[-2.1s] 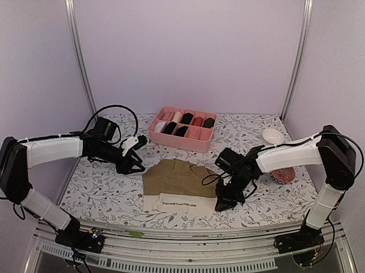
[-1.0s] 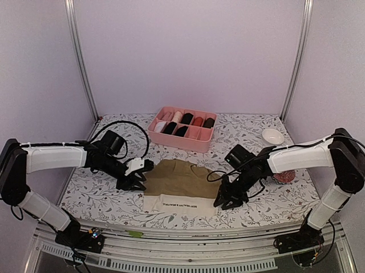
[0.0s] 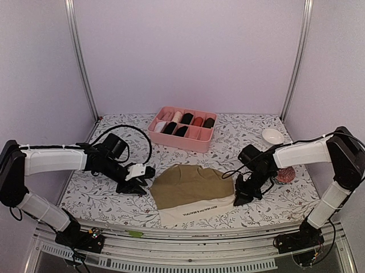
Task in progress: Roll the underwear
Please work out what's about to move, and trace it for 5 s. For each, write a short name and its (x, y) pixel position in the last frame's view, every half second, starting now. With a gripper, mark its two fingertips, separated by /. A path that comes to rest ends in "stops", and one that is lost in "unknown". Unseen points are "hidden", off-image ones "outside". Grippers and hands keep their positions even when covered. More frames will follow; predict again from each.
robot's left gripper: (147, 186)/(146, 194) (164, 187)/(163, 192) (162, 206)/(161, 208) (164, 191)/(163, 194) (172, 168)/(173, 171) (148, 192)/(149, 195) (161, 162)/(163, 167) (172, 164)/(175, 168) (182, 162)/(184, 166) (185, 158)/(185, 160) (184, 154)/(185, 159)
robot's right gripper: (235, 205)/(235, 205) (235, 199)/(235, 199) (229, 182)/(230, 182) (224, 176)/(225, 176) (226, 170)/(227, 170) (216, 165)/(216, 165) (220, 165)/(220, 165) (225, 166)/(225, 166) (226, 165)/(226, 165) (226, 165)/(226, 165) (222, 163)/(231, 162)

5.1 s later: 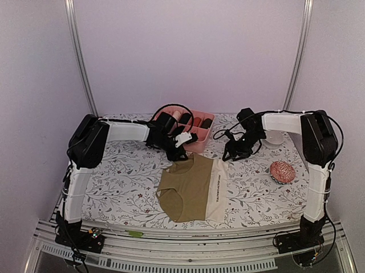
olive underwear with cream waistband: (194, 188) (194, 188) (194, 188) (194, 188) (194, 186) (196, 180) (195, 183) (192, 192) (193, 195) stops
robot's left gripper: (184, 153)/(186, 158) (184, 152)/(186, 157) (186, 152)/(188, 158) (186, 156)/(187, 160) (188, 159)/(188, 159) (190, 144)/(190, 144) (183, 161)/(183, 161) (174, 172)/(174, 172) (174, 189)/(174, 189) (174, 193)/(173, 197) (169, 187)/(168, 194)
robot's right gripper: (224, 159)/(233, 160) (222, 158)/(230, 160) (224, 161)/(229, 162) (224, 163)/(227, 163) (226, 163)/(226, 163) (226, 152)/(226, 152) (222, 158)/(222, 158) (224, 181)/(224, 181) (221, 198)/(221, 198) (218, 202)/(223, 202) (215, 196)/(220, 196)

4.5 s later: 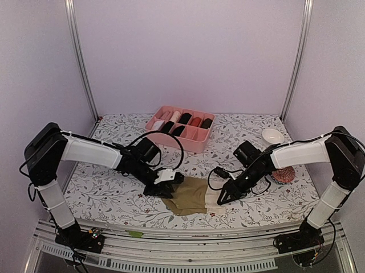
robot's left gripper: (173, 192)/(172, 197) (170, 188)/(168, 194) (174, 196)/(172, 203) (176, 196)/(173, 204) (176, 199)/(174, 206) (176, 202)/(174, 209) (177, 205)/(177, 205) (177, 202)/(176, 207) (180, 204)/(179, 209) (180, 204)/(179, 206) (178, 206)/(178, 207)
robot's right gripper: (218, 203)/(224, 202) (216, 197)/(220, 197) (221, 203)/(228, 205) (221, 207)/(225, 208) (224, 207)/(224, 207) (224, 206)/(224, 206) (223, 210)/(223, 210) (225, 215)/(225, 215) stops

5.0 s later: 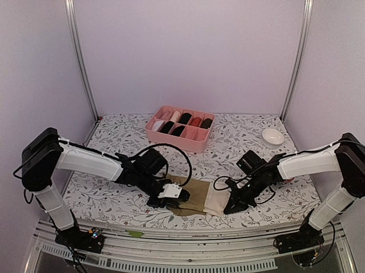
robot's left gripper: (178, 207)/(178, 207) (179, 212)/(179, 212) (179, 214)/(179, 214) (179, 214)/(179, 214) (180, 213)/(179, 215) (181, 203)/(176, 213) (171, 182)/(170, 192) (170, 180)/(169, 190) (164, 177)/(164, 184) (165, 168)/(166, 177) (161, 185)/(161, 189)
robot's right gripper: (225, 213)/(225, 213) (226, 215)/(227, 215) (225, 218)/(231, 220) (221, 220)/(224, 222) (226, 214)/(226, 214) (228, 188)/(232, 191) (219, 178)/(229, 179) (224, 187)/(233, 184) (228, 179)/(232, 178) (222, 177)/(227, 176) (215, 201)/(219, 202)

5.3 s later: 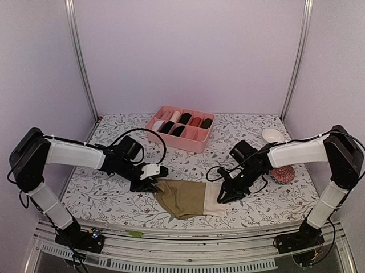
robot's left gripper: (156, 183)/(156, 191) (170, 198)/(168, 207) (172, 199)/(171, 207) (185, 210)/(184, 219) (187, 205)/(187, 210) (196, 192)/(196, 192) (189, 198)/(189, 198) (187, 197)/(187, 197) (180, 192)/(179, 196) (176, 184)/(177, 190) (181, 195)/(184, 200)
robot's right gripper: (218, 201)/(223, 202) (227, 218)/(233, 219) (225, 216)/(229, 220) (222, 204)/(227, 208) (236, 173)/(252, 183) (234, 181)/(247, 181) (215, 210)/(224, 201) (209, 212)/(215, 204) (213, 207)/(213, 207) (215, 206)/(215, 206) (213, 203)/(213, 202)

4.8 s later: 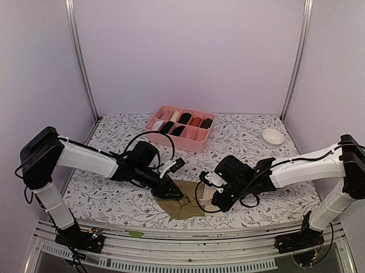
olive underwear with cream waistband: (189, 198) (189, 198) (190, 196) (192, 189) (193, 185) (192, 190) (192, 196) (193, 199) (194, 200) stops
robot's left gripper: (180, 192)/(183, 196) (180, 197)/(183, 201) (181, 200)/(181, 200) (181, 155)/(181, 155) (181, 155)/(181, 155) (181, 170)/(181, 170) (179, 194)/(179, 195) (177, 202)/(177, 203) (177, 210)/(177, 210) (174, 210)/(173, 215) (171, 207)/(170, 211)
robot's right gripper: (213, 203)/(213, 203) (213, 202)/(213, 202) (215, 201)/(215, 201) (221, 160)/(221, 160) (220, 153)/(220, 153) (221, 170)/(221, 170) (218, 191)/(218, 191) (220, 210)/(220, 210) (221, 209)/(221, 208) (224, 218)/(224, 210) (213, 205)/(215, 199)

